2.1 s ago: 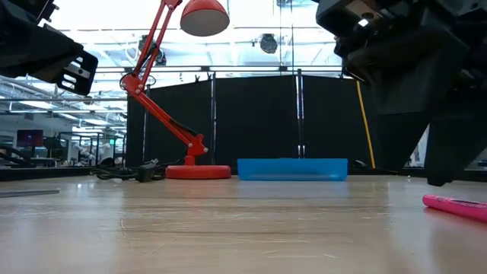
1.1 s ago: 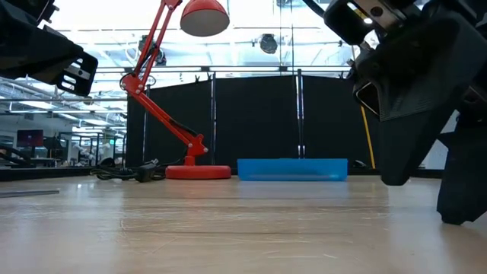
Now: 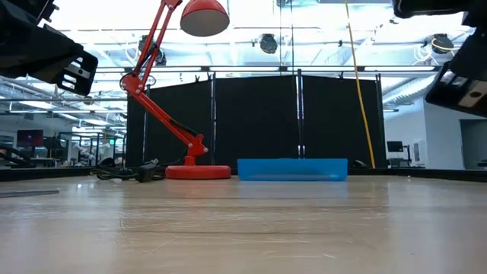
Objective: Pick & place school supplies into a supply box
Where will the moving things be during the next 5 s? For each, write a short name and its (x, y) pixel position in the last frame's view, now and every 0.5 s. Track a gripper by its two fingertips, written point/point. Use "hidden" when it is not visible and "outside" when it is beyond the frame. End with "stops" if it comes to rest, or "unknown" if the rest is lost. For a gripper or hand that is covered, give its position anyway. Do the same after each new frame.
pink highlighter: hidden hidden hidden hidden hidden hidden (439, 217) (374, 199) (321, 188) (292, 178) (296, 178)
robot's left gripper: (79, 52)/(71, 48) (86, 56)/(79, 52) (96, 60)/(90, 56) (102, 65)/(97, 62) (106, 77)/(102, 73) (107, 80)/(103, 77) (107, 80)/(103, 77) (107, 81)/(103, 78) (106, 86)/(102, 83) (105, 90)/(101, 87) (105, 92)/(101, 89)
robot's right gripper: outside outside outside outside outside/(485, 235) outside (423, 242)/(419, 241) (342, 218)/(341, 217) (298, 199)/(297, 199) (280, 175)/(280, 175) (272, 167)/(272, 167)

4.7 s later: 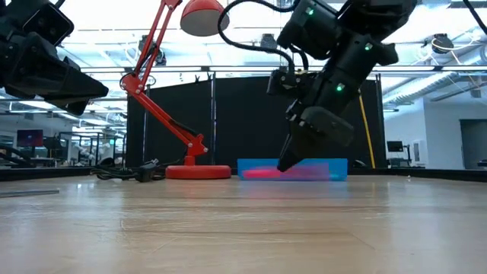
pink highlighter: (286, 174) (303, 182) (303, 182) (303, 182) (303, 182) (303, 182) (300, 180) (297, 178) (293, 175) (289, 167) (284, 160)
robot's left gripper: (106, 91)/(101, 89) (105, 92)/(101, 90) (107, 98)/(103, 96) (109, 97)/(105, 94) (109, 97)/(105, 94) (108, 98)/(105, 96) (109, 98)/(105, 96) (109, 99)/(105, 97) stops
robot's right gripper: (276, 171)/(276, 170) (271, 158)/(271, 158) (277, 153)/(277, 153) (306, 171)/(304, 169) (313, 188)/(311, 186) (315, 192)/(313, 191) (314, 192)/(314, 192) (314, 192)/(314, 192) (301, 180)/(301, 180) (297, 173)/(297, 173) (293, 162)/(293, 162)

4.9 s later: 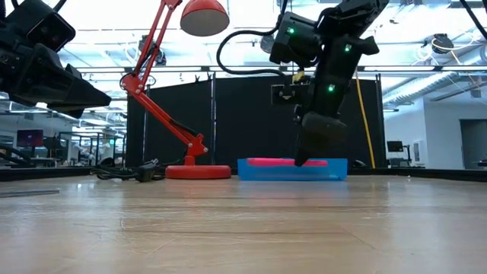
pink highlighter: (287, 162) (277, 153) (271, 168) (270, 172) stops
robot's left gripper: (108, 101)/(105, 99) (108, 103)/(105, 101) (108, 104)/(104, 102) (112, 105)/(108, 104) (100, 107)/(97, 103) (60, 114)/(56, 107) (71, 93)/(67, 85) outside outside outside outside
robot's right gripper: (294, 165)/(294, 165) (285, 148)/(285, 148) (284, 146)/(284, 146) (238, 126)/(238, 126) (218, 107)/(218, 107) (216, 106)/(217, 107) (191, 47)/(190, 54) (46, 85)/(59, 99) outside outside outside

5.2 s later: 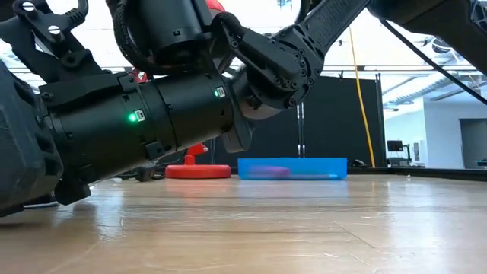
black pen: hidden hidden hidden hidden hidden hidden hidden (67, 87) (128, 100) (205, 115) (250, 136)
robot's right gripper: outside outside outside outside outside outside outside (82, 96)/(84, 97) (183, 87)/(184, 87) (237, 111)/(237, 111) (261, 132)/(262, 132)

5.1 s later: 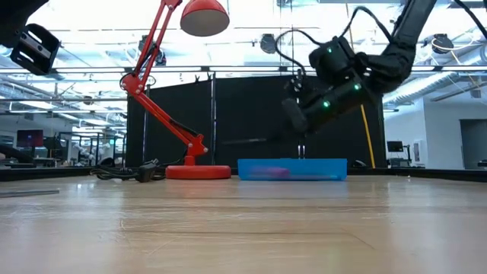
black pen: (255, 141) (280, 161) (285, 174) stops
robot's left gripper: outside outside outside outside (89, 72)/(86, 67) (89, 116)/(87, 112) (59, 155)/(58, 152) outside outside outside outside
robot's right gripper: (267, 138)/(268, 138) (289, 160)/(290, 160) (290, 161)/(293, 162) (272, 125)/(276, 126) (264, 98)/(266, 101) (263, 88)/(264, 93) (264, 94)/(265, 98) (265, 100)/(266, 104) (266, 105)/(267, 108) (269, 117)/(271, 120) (269, 117)/(271, 120)

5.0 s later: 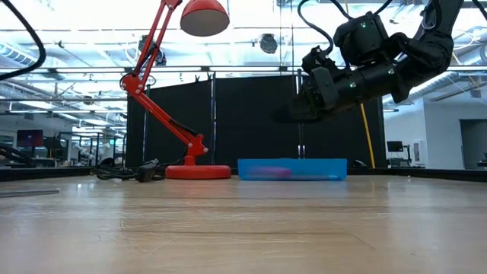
black-handled scissors: (17, 194) (17, 194) (17, 194) (17, 194) (17, 194) (17, 190) (21, 180) (24, 145) (59, 119) (97, 115) (142, 99)
robot's left gripper: outside outside outside outside outside outside outside outside outside (64, 138)/(63, 138) (104, 140)/(103, 139)
robot's right gripper: (269, 117)/(271, 120) (269, 118)/(271, 121) (270, 120)/(271, 122) (270, 122)/(272, 124) (271, 122)/(272, 125) (271, 123)/(272, 125) (271, 125)/(273, 127) (271, 124)/(273, 127) (272, 125)/(273, 128) (273, 127)/(275, 129) (277, 133)/(279, 135)

